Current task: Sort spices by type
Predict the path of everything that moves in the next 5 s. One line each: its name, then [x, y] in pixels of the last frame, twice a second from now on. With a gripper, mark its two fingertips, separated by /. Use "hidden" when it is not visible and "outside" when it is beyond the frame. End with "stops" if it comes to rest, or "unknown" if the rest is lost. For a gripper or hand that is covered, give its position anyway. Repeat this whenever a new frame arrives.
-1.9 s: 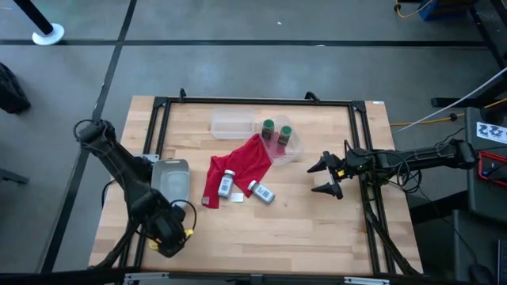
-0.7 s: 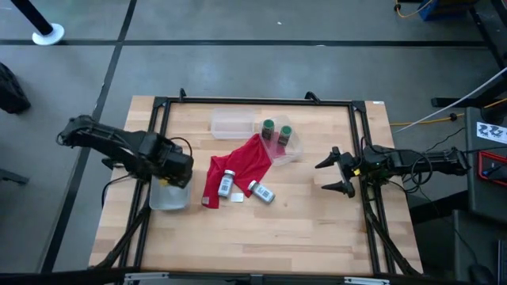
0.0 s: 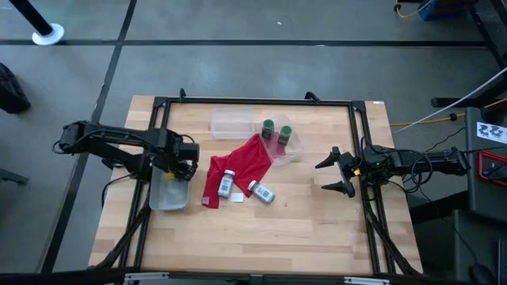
robot's left gripper: [169, 170]/[179, 175] [171, 168]/[180, 173] [172, 167]/[183, 173] [171, 170]/[182, 176] [171, 162]/[182, 170] [209, 155]/[217, 160] [233, 160]/[239, 167] [223, 180]/[231, 186] [219, 182]/[230, 188] [222, 178]/[233, 184] [223, 177]/[233, 185]

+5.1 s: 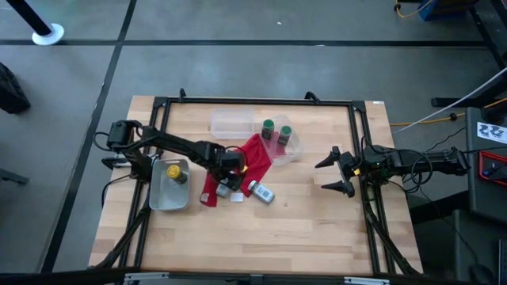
white-capped spice jar: [226, 184] [225, 184] [224, 183] [225, 183] [229, 177] [240, 150] [243, 116] [247, 110] [249, 112] [250, 116] hidden
robot's left gripper: [225, 176]/[234, 184] [227, 176]/[233, 182] [226, 176]/[233, 183] [227, 177]/[233, 183] [234, 174]/[239, 180] [244, 147]/[249, 154] [244, 108]/[251, 115] [247, 102]/[255, 108] [248, 105]/[256, 111] [248, 108]/[256, 115] [249, 109]/[258, 118]
robot's right gripper: [321, 187]/[315, 168] [319, 183]/[315, 164] [319, 183]/[315, 164] [318, 180]/[315, 161] [313, 170]/[313, 152] [299, 164]/[303, 146] [291, 164]/[296, 146] [292, 169]/[296, 150] stops

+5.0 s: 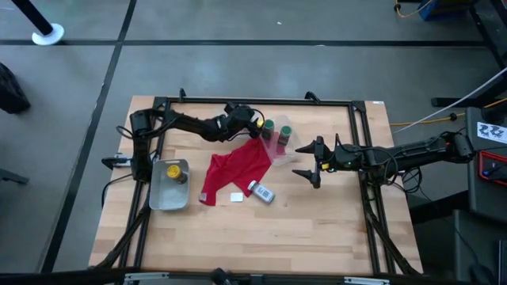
white-capped spice jar: [261, 192] [261, 192] [261, 192] [261, 192] [261, 192] [261, 192] [259, 191] [253, 189] [243, 190] [238, 186] [235, 186]
robot's left gripper: [249, 109]/[258, 118] [248, 104]/[257, 114] [239, 114]/[247, 125] [238, 129]/[244, 142] [238, 135]/[243, 148] [237, 135]/[242, 149] [237, 136]/[242, 149] [242, 156]/[241, 170] [235, 169]/[233, 184] [227, 173]/[225, 188] [223, 174]/[220, 189]
robot's right gripper: [292, 170]/[296, 151] [293, 174]/[295, 155] [286, 177]/[288, 160] [273, 195]/[277, 177] [263, 197]/[271, 181] [263, 199]/[271, 183] [263, 197]/[268, 189] [256, 197]/[260, 189] [243, 196]/[245, 186] [241, 192]/[243, 182] [237, 194]/[239, 183]

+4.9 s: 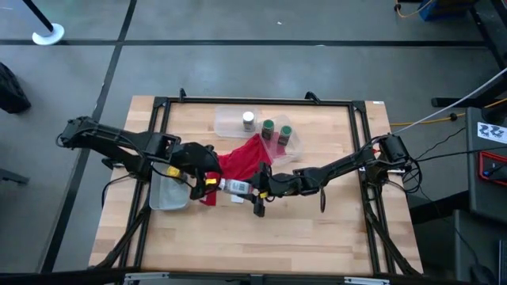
white-capped spice jar: [235, 187] [232, 184] [231, 182] [231, 180] [231, 180] [231, 172] [229, 141] hidden hidden hidden hidden
robot's left gripper: [223, 174]/[220, 189] [224, 174]/[222, 189] [228, 173]/[225, 188] [228, 175]/[226, 186] [229, 175]/[227, 185] [229, 168]/[228, 178] [225, 140]/[227, 149] [216, 117]/[221, 123] [217, 115]/[222, 121] [218, 118]/[224, 125] [218, 118]/[224, 125]
robot's right gripper: [238, 194]/[239, 183] [234, 192]/[236, 181] [232, 191]/[234, 179] [232, 189]/[234, 177] [231, 191]/[233, 178] [235, 188]/[237, 172] [269, 170]/[272, 154] [300, 161]/[303, 146] [306, 163]/[308, 150] [315, 164]/[317, 152] [318, 163]/[319, 152]

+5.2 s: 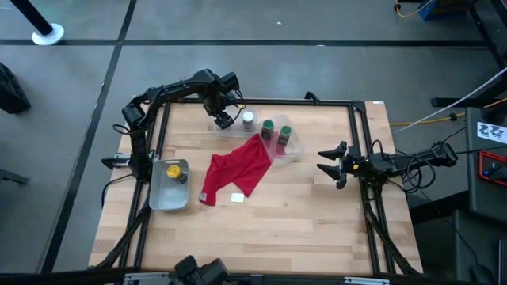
robot's left gripper: [216, 117]/[221, 125] [209, 111]/[214, 119] [210, 139]/[211, 150] [213, 153]/[212, 163] [203, 154]/[202, 164] [201, 157]/[200, 167] stops

